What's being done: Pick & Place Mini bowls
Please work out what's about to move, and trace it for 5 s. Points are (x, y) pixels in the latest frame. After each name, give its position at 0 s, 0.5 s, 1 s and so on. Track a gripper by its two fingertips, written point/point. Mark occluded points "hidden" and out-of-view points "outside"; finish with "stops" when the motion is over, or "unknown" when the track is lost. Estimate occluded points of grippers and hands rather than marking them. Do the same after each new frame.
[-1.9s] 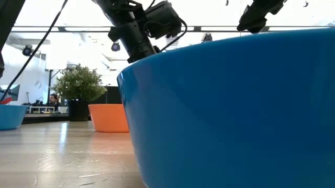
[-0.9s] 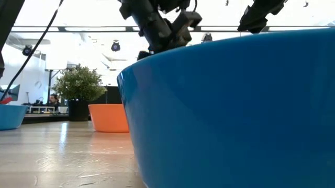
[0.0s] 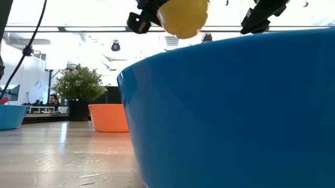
yellow mini bowl: (183, 17) (164, 28) (155, 42) (152, 52) (152, 59) (151, 63) (151, 65) stops
robot's left gripper: (171, 28)/(171, 28) (153, 35)/(153, 35) (141, 48)/(141, 48) (142, 57)/(142, 57) (142, 61)/(142, 61) (141, 64)/(142, 64) (141, 65)/(142, 64) (140, 67)/(144, 65) (142, 61)/(146, 58) (140, 63)/(144, 60) (143, 58)/(146, 56)

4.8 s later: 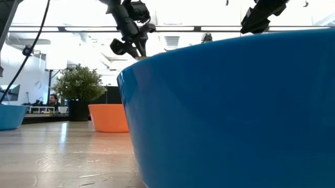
robot's left gripper: (141, 61)/(145, 59) (142, 58)/(146, 56) (140, 61)/(144, 59) (144, 47)/(148, 45) (145, 21)/(146, 20) outside outside (145, 12)/(145, 12) (149, 6)/(149, 6) (151, 2)/(151, 2) (150, 2)/(150, 2)
robot's right gripper: (243, 38)/(240, 43) (243, 38)/(240, 43) (243, 38)/(240, 43) (243, 38)/(240, 43) (246, 28)/(245, 30) (254, 27)/(253, 27) (307, 31)/(307, 31) outside outside outside outside

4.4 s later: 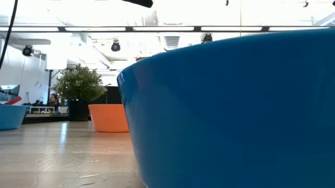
robot's right gripper: outside outside outside outside outside outside outside outside outside (264, 77)/(264, 77) (228, 93)/(228, 93)

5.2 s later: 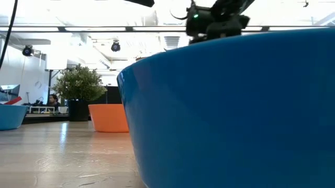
robot's left gripper: (151, 2)/(151, 2) (152, 1)/(152, 1) (152, 1)/(152, 1) (151, 1)/(151, 1) (152, 1)/(152, 1) (152, 1)/(152, 1) outside (153, 5)/(153, 4) (161, 16)/(164, 11) (171, 49)/(175, 44) (171, 81)/(177, 77)
robot's right gripper: (211, 101)/(211, 101) (202, 113)/(202, 113) (201, 114)/(201, 114) (202, 118)/(202, 118) (203, 118)/(203, 119) (207, 109)/(207, 113) (207, 64)/(206, 70) (235, 15)/(232, 22) (256, 8)/(252, 15) (262, 6)/(258, 14) (260, 5)/(256, 12)

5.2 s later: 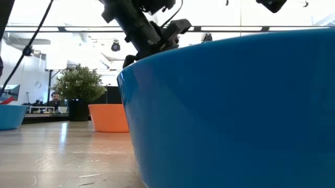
yellow mini bowl: hidden hidden hidden hidden hidden hidden hidden hidden (197, 16) (174, 28) (157, 44)
robot's left gripper: (175, 87)/(180, 83) (179, 100)/(185, 97) (183, 99)/(189, 96) (184, 99)/(190, 96) (190, 114)/(196, 111) (192, 116)/(193, 115) (192, 111)/(192, 111) (198, 76)/(198, 75) (187, 28)/(187, 27) (164, 35)/(164, 35) (147, 49)/(147, 49)

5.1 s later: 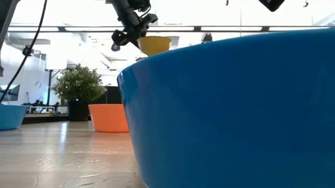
yellow mini bowl: (154, 47) (152, 55) (151, 60) stops
robot's left gripper: (145, 51)/(145, 51) (144, 59)/(144, 59) (143, 62)/(144, 62) (144, 62)/(145, 61) (144, 62)/(145, 61) (143, 63)/(146, 61) (144, 60)/(147, 58) (142, 60)/(146, 58) (141, 58)/(144, 56) (145, 45)/(148, 43) (144, 20)/(144, 19)

